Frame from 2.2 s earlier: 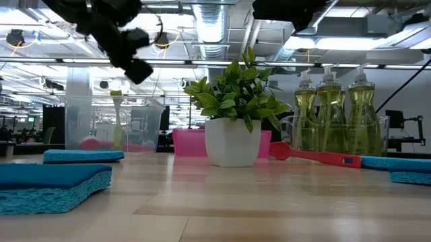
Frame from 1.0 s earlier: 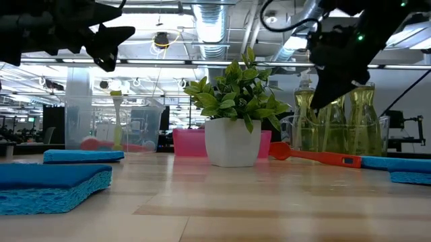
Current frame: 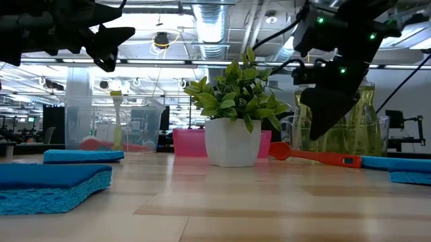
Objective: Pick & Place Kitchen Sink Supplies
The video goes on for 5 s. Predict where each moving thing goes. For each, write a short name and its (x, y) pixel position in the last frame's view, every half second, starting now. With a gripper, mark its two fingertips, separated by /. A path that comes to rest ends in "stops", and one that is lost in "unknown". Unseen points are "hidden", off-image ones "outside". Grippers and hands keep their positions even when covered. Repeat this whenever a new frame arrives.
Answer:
red dish brush: (314, 155) (312, 156) (310, 156) (310, 156) (311, 156) (311, 156) (312, 156) (306, 138) (298, 117) (267, 45) (247, 15)
left gripper: (112, 71)/(135, 30) (112, 71)/(135, 30) (112, 71)/(135, 30) (112, 72)/(135, 31) (112, 72)/(135, 31) (112, 72)/(135, 31) (112, 73)/(135, 31) (112, 72)/(135, 31) (112, 72)/(135, 30) (120, 53)/(146, 8) (153, 48)/(181, 8)
right gripper: (301, 101)/(312, 141) (300, 120)/(314, 155) (296, 110)/(309, 150) (295, 120)/(305, 145) (298, 153)/(310, 150) (297, 157)/(307, 155) (296, 161)/(304, 159) (293, 139)/(300, 140) (288, 111)/(296, 115) (260, 40)/(265, 45) (241, 5)/(247, 10)

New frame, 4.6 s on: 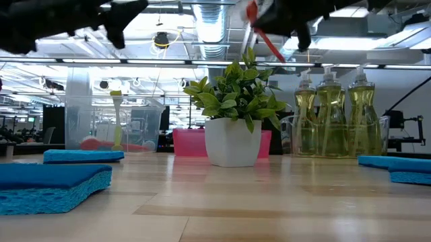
red dish brush: (260, 28) (244, 12) (220, 14) (201, 16) (193, 17) (187, 20) (187, 18) (188, 20) (188, 23) (187, 20) (185, 20)
left gripper: (122, 48)/(148, 3) (160, 48)/(189, 9) (165, 39)/(192, 4) (167, 33)/(191, 0) (169, 34)/(192, 0) (172, 35)/(194, 0) (172, 36)/(194, 0) (172, 38)/(194, 0) (168, 41)/(192, 0) (163, 39)/(189, 0) (163, 36)/(188, 0)
right gripper: (253, 24)/(258, 29) (238, 0)/(244, 5) (214, 0)/(219, 5) (196, 0)/(201, 5) (191, 0)/(195, 3) (188, 0)/(193, 3) (189, 0)/(193, 1) (190, 1)/(194, 3) (190, 1)/(194, 4) (188, 0)/(192, 0) (187, 0)/(191, 0)

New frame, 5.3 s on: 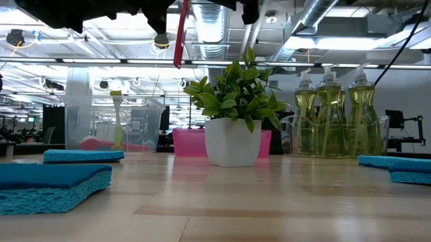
red dish brush: (184, 20) (182, 22) (182, 23) (183, 22) (183, 22) (182, 21) (182, 21) (168, 19) (136, 14) (125, 57) (128, 87)
left gripper: (163, 34)/(187, 0) (176, 32)/(190, 0) (180, 33)/(189, 0) (181, 31)/(188, 6) (182, 30)/(186, 10) (181, 29)/(186, 10) (181, 29)/(186, 10) (168, 22)/(173, 7) (137, 4)/(143, 1) (135, 51)/(142, 44) (136, 89)/(144, 83)
right gripper: (186, 0)/(190, 0) (185, 0)/(189, 0) (185, 0)/(189, 0) (185, 0)/(189, 0) (187, 0)/(190, 3) (190, 0)/(191, 10) (204, 0)/(202, 7) (222, 0)/(220, 1) outside outside outside

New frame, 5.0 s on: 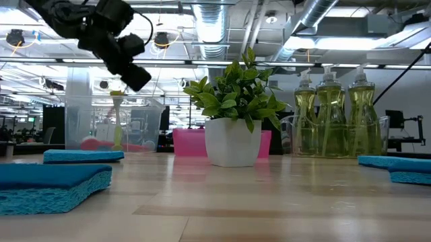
red dish brush: (128, 87) (132, 130) stops
blue sponge: (84, 157) (84, 157) (84, 157) (84, 157) (84, 157) (85, 156) (93, 156) (100, 155) (115, 143) (157, 93) (174, 60)
left gripper: (136, 89)/(144, 83) (134, 93)/(149, 80) (127, 76)/(152, 63) (117, 67)/(147, 55) (94, 105)/(112, 94) (90, 139)/(92, 114) (93, 153)/(98, 138) (95, 161)/(102, 152) (109, 149)/(115, 141) (150, 99)/(155, 92) (170, 64)/(175, 58)

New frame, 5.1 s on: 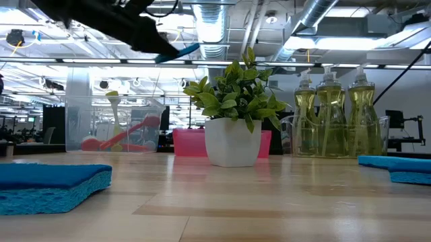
blue sponge: (177, 53) (195, 82) (201, 88) (204, 97) (205, 145) stops
left gripper: (174, 57)/(179, 52) (193, 85)/(199, 81) (198, 91)/(203, 85) (191, 92)/(205, 80) (190, 93)/(205, 81) (185, 95)/(201, 82) (167, 88)/(188, 71) (139, 77)/(168, 53) (130, 74)/(162, 49) (126, 74)/(159, 49) (126, 74)/(160, 48)
right gripper: outside (269, 0)/(282, 8) (269, 0)/(282, 9) (269, 0)/(282, 9) (270, 4)/(281, 14) (270, 26)/(276, 38) (293, 45)/(298, 68) (331, 61)/(338, 101) (340, 102)/(365, 138) (347, 142)/(385, 169) (372, 151)/(387, 168)

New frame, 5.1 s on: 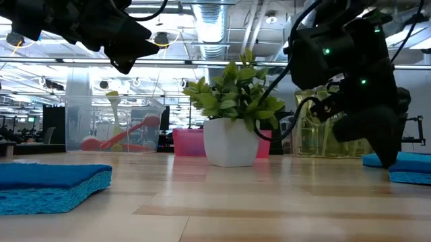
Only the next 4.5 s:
blue sponge: (403, 161) (394, 142) (338, 92) (265, 30) (246, 57) (241, 85) hidden hidden hidden hidden
right gripper: (377, 153)/(387, 168) (372, 131)/(379, 143) (328, 72)/(329, 82) (263, 15)/(261, 21) (247, 42)/(244, 48) (243, 75)/(241, 81) (239, 74)/(245, 83) (235, 73)/(249, 86) (258, 66)/(269, 77) (288, 57)/(293, 65)

